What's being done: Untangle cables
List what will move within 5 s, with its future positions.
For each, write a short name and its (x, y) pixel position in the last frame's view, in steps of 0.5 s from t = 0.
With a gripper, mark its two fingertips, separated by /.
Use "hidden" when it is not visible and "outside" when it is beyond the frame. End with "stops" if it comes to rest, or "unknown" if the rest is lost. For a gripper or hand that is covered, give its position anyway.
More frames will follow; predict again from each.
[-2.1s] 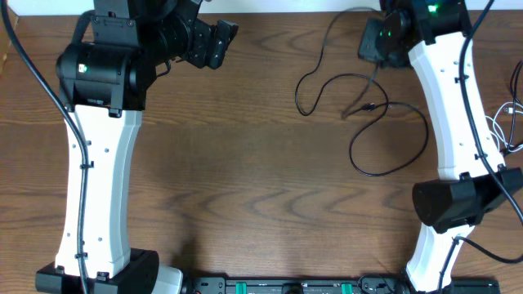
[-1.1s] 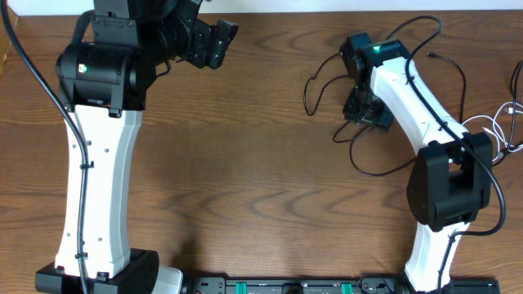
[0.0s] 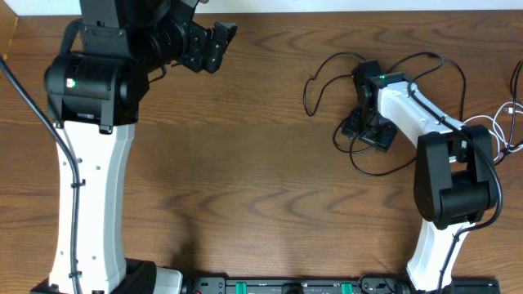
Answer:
black USB cable: (360, 113) (356, 107) (338, 93) (347, 61) (370, 36) (421, 44) (471, 51) (502, 81) (510, 136) (515, 165) (514, 162)
robot's right gripper: (353, 136)/(377, 148) (355, 132)/(355, 132) (330, 109)/(330, 109) (338, 34)/(338, 34) outside outside outside outside outside outside outside

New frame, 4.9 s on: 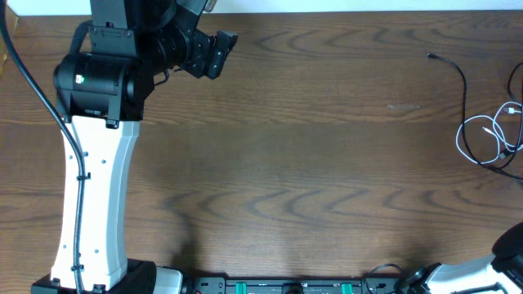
black USB cable: (515, 166) (510, 150) (509, 144) (509, 146) (509, 156) (501, 178) (498, 184) stops
robot's left gripper: (195, 13)/(234, 38) (195, 13)/(234, 38) (195, 13)/(234, 38) (195, 13)/(234, 38) (195, 13)/(234, 38) (195, 13)/(234, 38) (195, 13)/(234, 38) (195, 13)/(234, 38) (192, 11)/(232, 36) outside/(210, 20) outside/(189, 5)
robot's right gripper: outside outside outside outside outside outside outside outside (521, 8)/outside (441, 1)/(502, 10) (405, 15)/(459, 20)

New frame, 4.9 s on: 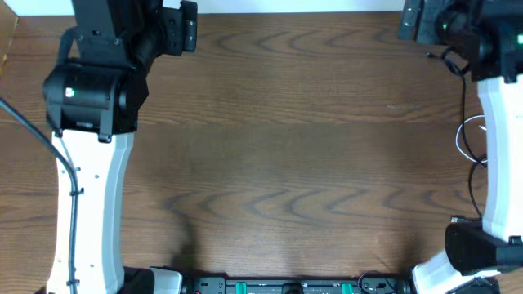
robot's left gripper: outside/(187, 5) outside/(201, 5) (151, 0)/(203, 8) (145, 4)/(198, 10) (145, 4)/(198, 10) (145, 4)/(198, 10) (145, 11)/(198, 17) (146, 17)/(198, 23) (147, 22)/(199, 28) (134, 20)/(190, 24) (115, 61)/(176, 63)
robot's right gripper: (407, 13)/(462, 17) (409, 19)/(464, 23) (412, 17)/(468, 22) stops

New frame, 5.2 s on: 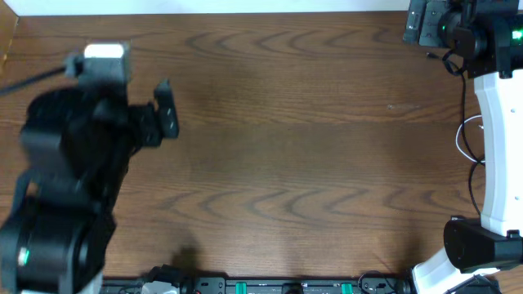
robot's left gripper: (100, 83)/(165, 84) (75, 128)/(141, 122) (69, 159)/(136, 152) (66, 182)/(134, 174) (64, 206)/(131, 198) (66, 222)/(131, 214) (61, 232)/(128, 223) outside/(77, 239) (23, 248)/(107, 252) (43, 270)/(121, 275) outside/(118, 291)

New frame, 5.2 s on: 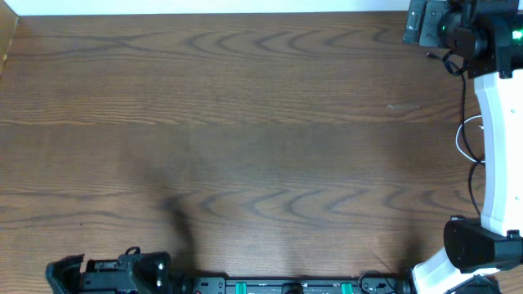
robot's left gripper: (49, 271)/(126, 266) (68, 217)/(138, 212) (100, 167)/(159, 164) (110, 159)/(166, 156) (125, 154)/(176, 152) (147, 166)/(190, 165) stops
robot's right gripper: (415, 19)/(471, 24) (415, 19)/(471, 24) (415, 19)/(471, 24) (415, 19)/(471, 24) (415, 19)/(471, 24) (415, 19)/(471, 24) (415, 19)/(471, 24) (415, 19)/(471, 24) (415, 19)/(471, 24) (432, 2)/(493, 8) (444, 83)/(502, 96)

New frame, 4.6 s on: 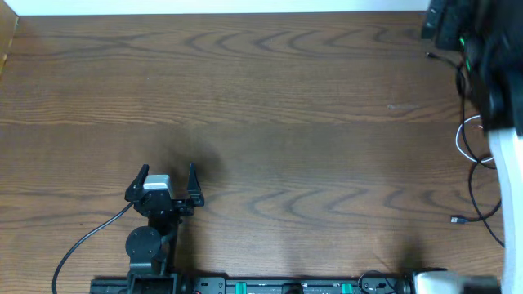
robot's right gripper: (442, 4)/(506, 12) (438, 96)/(493, 108) (423, 131)/(473, 141) (414, 147)/(463, 153) (406, 149)/(452, 152) (406, 153)/(452, 155) (402, 155)/(447, 156) (392, 163)/(436, 164) (395, 163)/(441, 163) stops

